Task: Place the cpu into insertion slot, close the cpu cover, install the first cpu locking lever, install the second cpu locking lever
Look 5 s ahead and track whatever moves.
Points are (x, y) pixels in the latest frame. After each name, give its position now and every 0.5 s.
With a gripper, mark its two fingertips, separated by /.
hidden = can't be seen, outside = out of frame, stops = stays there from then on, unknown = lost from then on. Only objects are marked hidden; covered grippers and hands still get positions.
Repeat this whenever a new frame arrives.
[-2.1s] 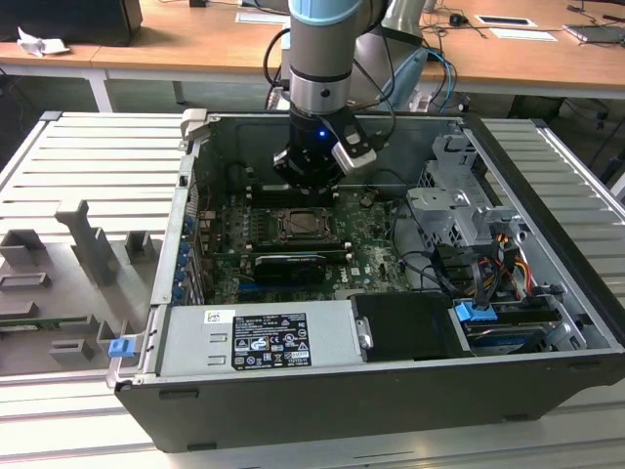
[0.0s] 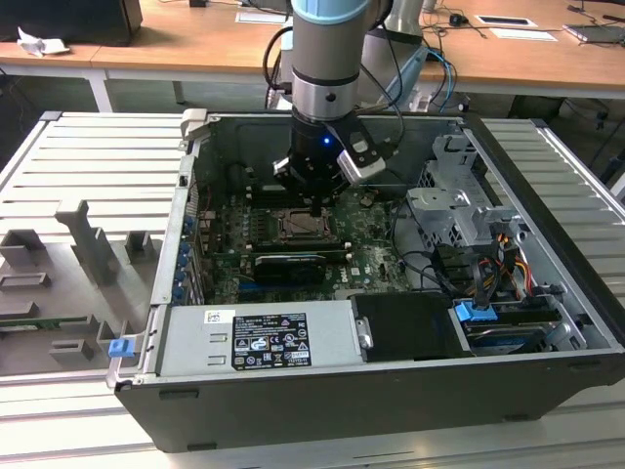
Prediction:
metal cpu locking lever: (320, 226) (320, 226) (320, 227) (317, 228) (312, 230) (308, 232) (304, 234) (302, 236) stops
gripper: (315, 216)/(315, 216) (317, 228)/(317, 228) (313, 231)/(313, 231) (306, 233)/(305, 233) (299, 238)/(299, 238) (292, 239)/(291, 239) (286, 240)/(285, 240) (282, 241)/(282, 241) (280, 243)/(279, 243) stops

